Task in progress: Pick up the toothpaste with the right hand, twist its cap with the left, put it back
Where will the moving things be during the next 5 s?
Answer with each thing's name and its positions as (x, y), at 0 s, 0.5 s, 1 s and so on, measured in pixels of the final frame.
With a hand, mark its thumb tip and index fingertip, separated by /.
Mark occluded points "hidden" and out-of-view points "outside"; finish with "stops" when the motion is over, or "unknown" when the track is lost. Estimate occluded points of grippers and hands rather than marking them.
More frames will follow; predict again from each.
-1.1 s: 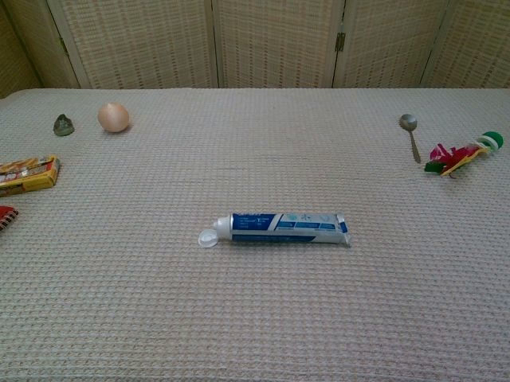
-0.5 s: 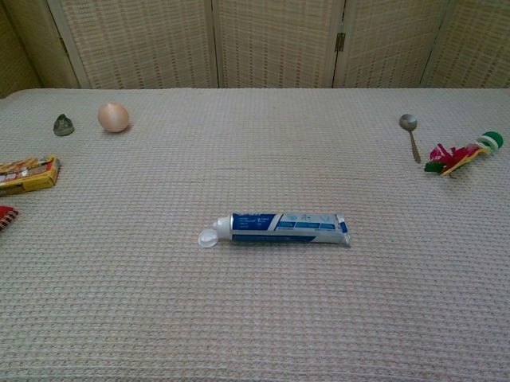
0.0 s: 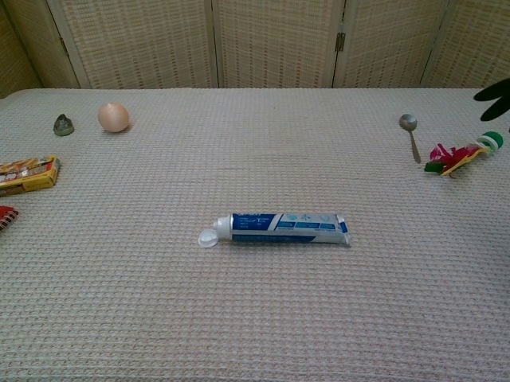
blue and white toothpaste tube: (279, 228) (279, 228) (279, 228) (276, 226) (268, 219) (255, 182) (240, 151) (225, 168) (220, 174) (204, 169) (183, 163)
right robot hand: (508, 180)/(474, 98) (378, 228)/(333, 166) (308, 244)/(275, 206) (286, 238)/(264, 211) (271, 225)/(256, 205) (261, 189)/(247, 164) (252, 163)/(238, 129) (237, 180)/(223, 146) (231, 185)/(217, 152) (217, 183)/(203, 148) (198, 177)/(186, 142)
left robot hand: outside outside outside outside outside outside (97, 128)/(122, 17) (140, 113)/(166, 0) (159, 112)/(186, 2) (153, 59)/(188, 3) (137, 0)/(188, 2)

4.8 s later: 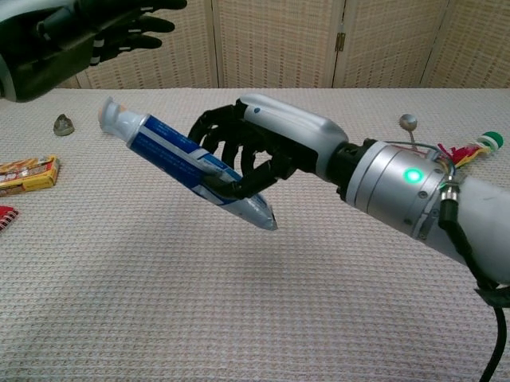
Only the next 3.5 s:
blue and white toothpaste tube: (188, 165) (176, 159) (167, 156) (167, 157) (210, 181) (281, 207) (293, 221) (295, 226)
right robot hand: (202, 180)/(190, 145) (190, 174)/(179, 138) (179, 169)/(169, 132) (175, 165)/(165, 133) (214, 187)/(201, 159) (288, 211)/(266, 191) (369, 142)/(328, 111) (485, 111)/(471, 67)
left robot hand: (140, 0)/(187, 4) (131, 0)/(190, 0) (171, 6)/(215, 14) (187, 26)/(228, 30) (161, 16)/(208, 23) (116, 30)/(160, 35) (57, 64)/(79, 46) outside

